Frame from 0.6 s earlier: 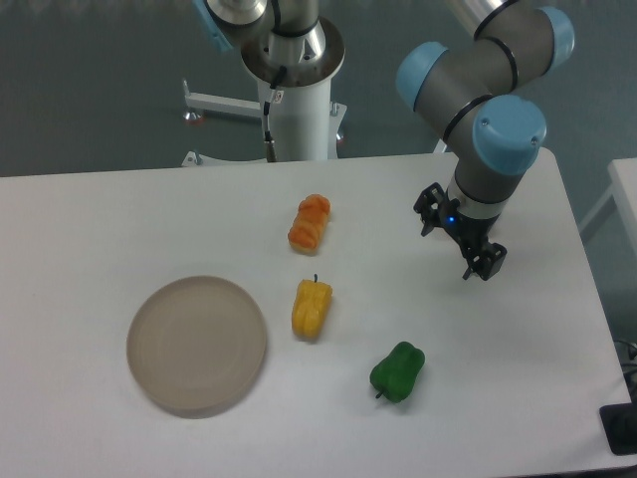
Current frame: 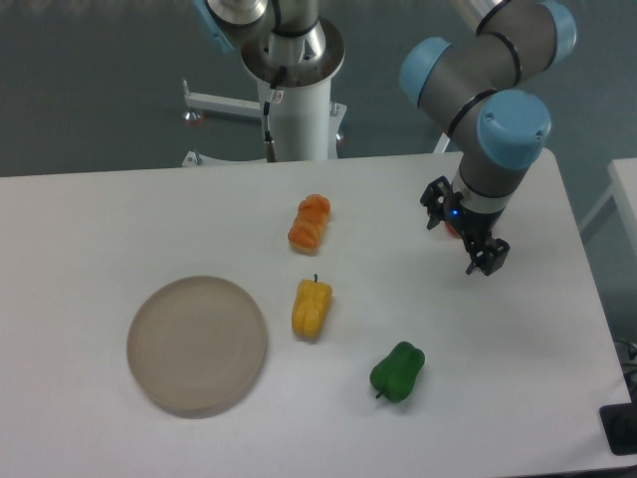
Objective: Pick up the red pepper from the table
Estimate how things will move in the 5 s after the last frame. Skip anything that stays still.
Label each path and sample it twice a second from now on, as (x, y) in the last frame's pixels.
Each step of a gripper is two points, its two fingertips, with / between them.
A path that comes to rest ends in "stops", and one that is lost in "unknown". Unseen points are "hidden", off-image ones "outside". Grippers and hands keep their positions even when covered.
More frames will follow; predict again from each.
red pepper: (461, 219) (461, 219) (461, 219) (461, 219) (461, 219) (465, 219) (479, 220) (466, 234) (455, 245) (445, 257) (439, 263)
gripper: (473, 268)/(435, 228) (481, 244)/(458, 199) (471, 238)/(454, 195) (474, 238)/(458, 196) (473, 238)/(457, 197) (474, 224)/(468, 210) (497, 223)/(489, 210) (474, 241)/(463, 228) (447, 270)/(434, 257) stops

